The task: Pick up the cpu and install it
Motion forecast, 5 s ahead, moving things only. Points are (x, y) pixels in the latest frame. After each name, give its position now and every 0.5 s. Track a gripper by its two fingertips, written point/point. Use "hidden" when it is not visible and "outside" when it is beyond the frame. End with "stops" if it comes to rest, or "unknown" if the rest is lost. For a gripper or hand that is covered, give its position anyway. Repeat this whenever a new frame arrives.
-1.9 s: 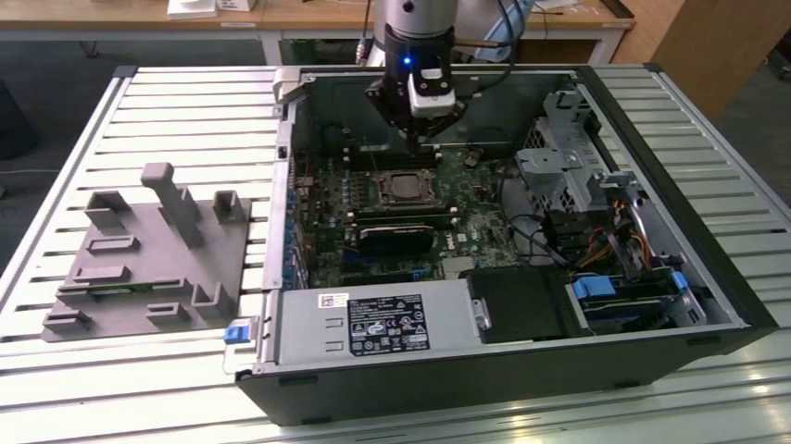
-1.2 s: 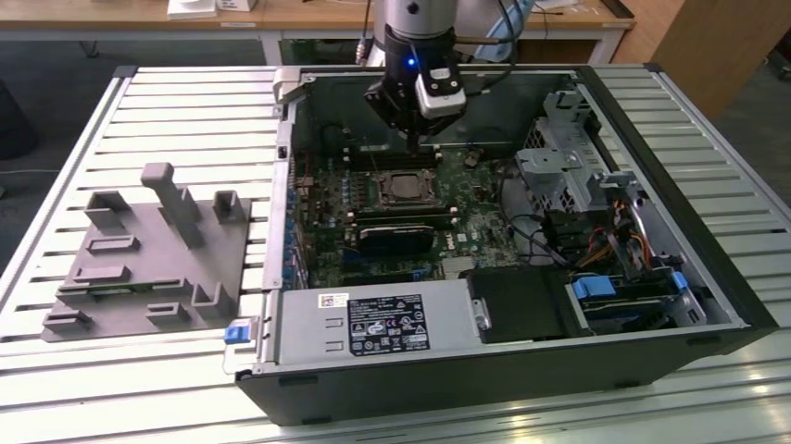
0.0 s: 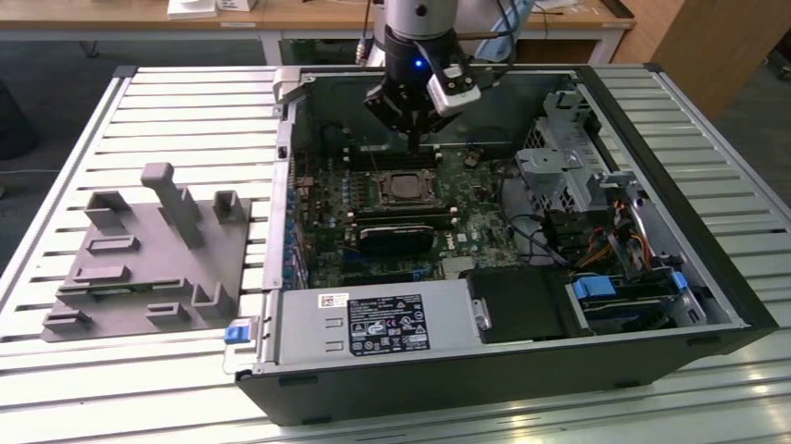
gripper: (413, 157)/(413, 157) (411, 156)/(411, 156) (410, 157)/(409, 157) (404, 158)/(403, 158) (397, 158)/(397, 158) (390, 160)/(390, 160) (383, 161)/(382, 161) (374, 162)/(374, 162) (367, 163)/(367, 163) (363, 162)/(363, 162) (361, 160)/(361, 160)

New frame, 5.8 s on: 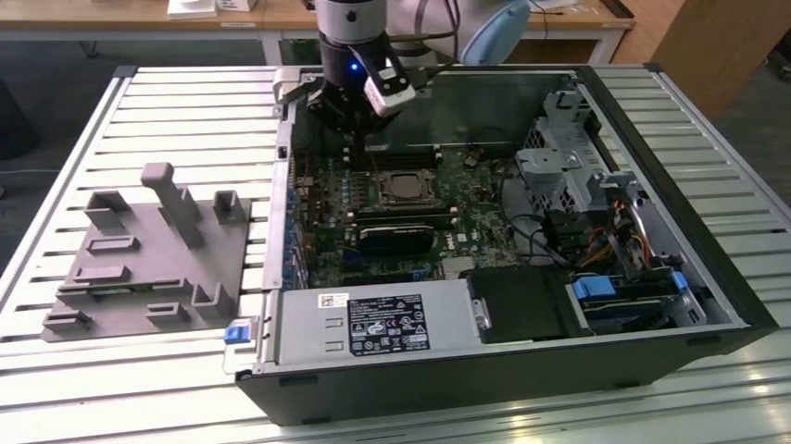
thin metal CPU socket lever: (374, 163) (377, 162) (379, 161) (382, 160) (389, 160) (399, 163) stops
gripper: (360, 157)/(360, 157) (361, 155)/(361, 155) (365, 154)/(364, 154) (373, 154)/(372, 154) (384, 154)/(383, 154) (389, 154)/(389, 154) (389, 153)/(389, 153) (390, 153)/(389, 154) (393, 157)/(393, 157) stops

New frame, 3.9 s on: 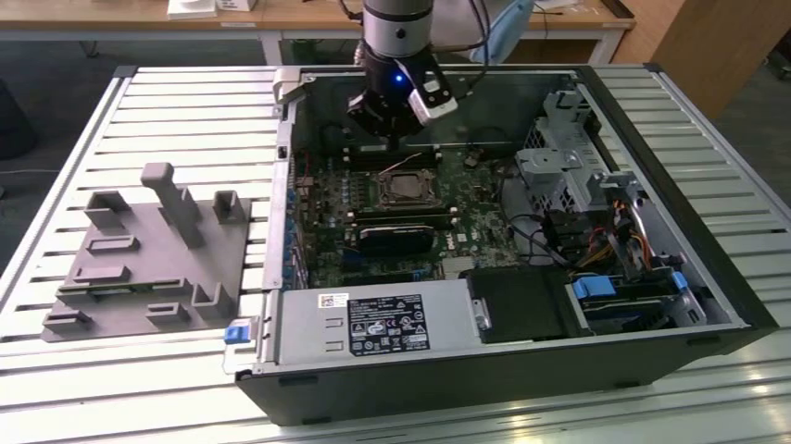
gripper: (392, 156)/(392, 156) (395, 158)/(395, 158) (396, 160)/(396, 160) (399, 161)/(399, 161) (402, 162)/(402, 162) (406, 162)/(405, 162) (409, 163)/(409, 163) (411, 165)/(411, 165) stops

